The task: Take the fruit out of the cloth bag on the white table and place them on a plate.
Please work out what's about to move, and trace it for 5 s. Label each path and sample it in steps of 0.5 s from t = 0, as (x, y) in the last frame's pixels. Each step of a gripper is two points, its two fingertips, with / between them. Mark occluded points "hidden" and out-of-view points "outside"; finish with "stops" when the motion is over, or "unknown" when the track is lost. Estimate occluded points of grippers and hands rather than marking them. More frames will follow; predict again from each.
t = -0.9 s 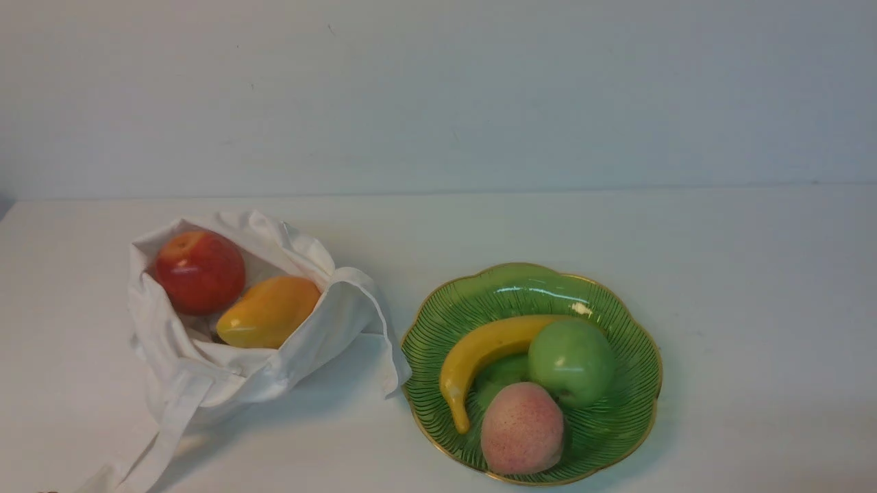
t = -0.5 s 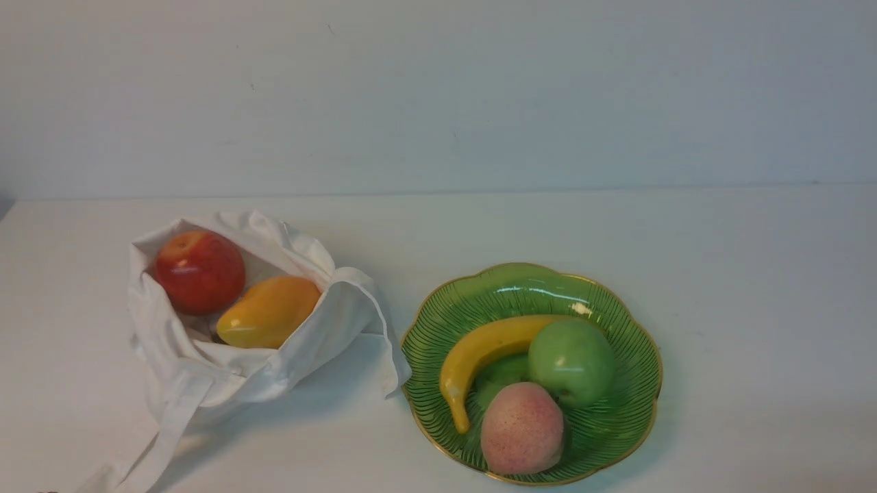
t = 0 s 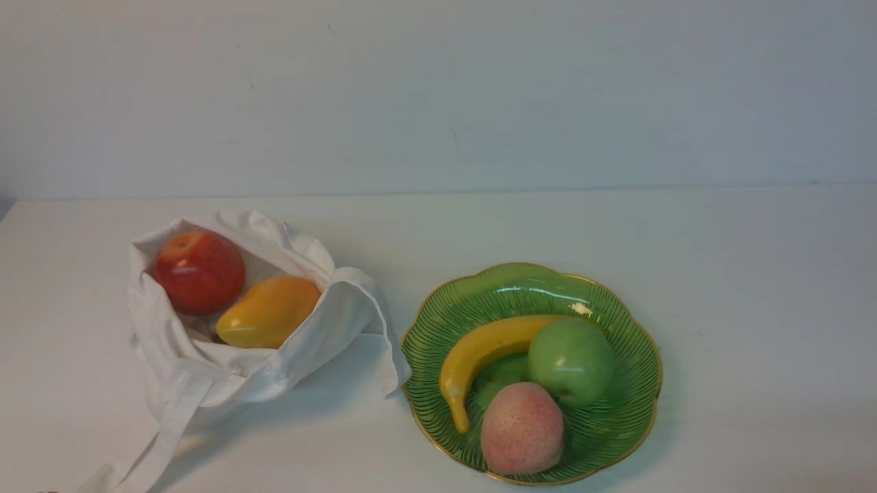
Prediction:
yellow-orange mango: (269, 312) (269, 312) (269, 312) (269, 312) (269, 312) (268, 313) (266, 317) (259, 328) (237, 285) (394, 256) (452, 278)
robot's left gripper: outside (55, 466)/(55, 466) outside (31, 316)/(31, 316) (231, 277)/(231, 277) (251, 266)/(301, 292) (248, 294)/(297, 321) (245, 309)/(289, 332) (221, 262)/(270, 285) (344, 228)/(394, 259) (460, 268)/(502, 298)

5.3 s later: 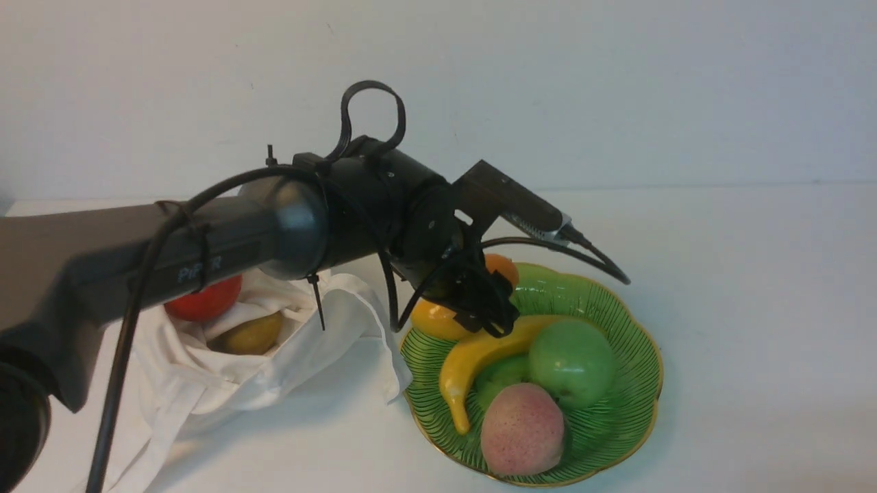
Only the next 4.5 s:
yellow-orange mango: (466, 297) (467, 320) stops
yellow banana: (491, 351) (505, 360) stops
green apple: (571, 362) (590, 365) stops
robot's left gripper: (448, 283)/(487, 313) (414, 251)/(464, 290) (228, 95)/(228, 95) (3, 118)/(3, 118) outside (28, 405)/(28, 405) outside stops

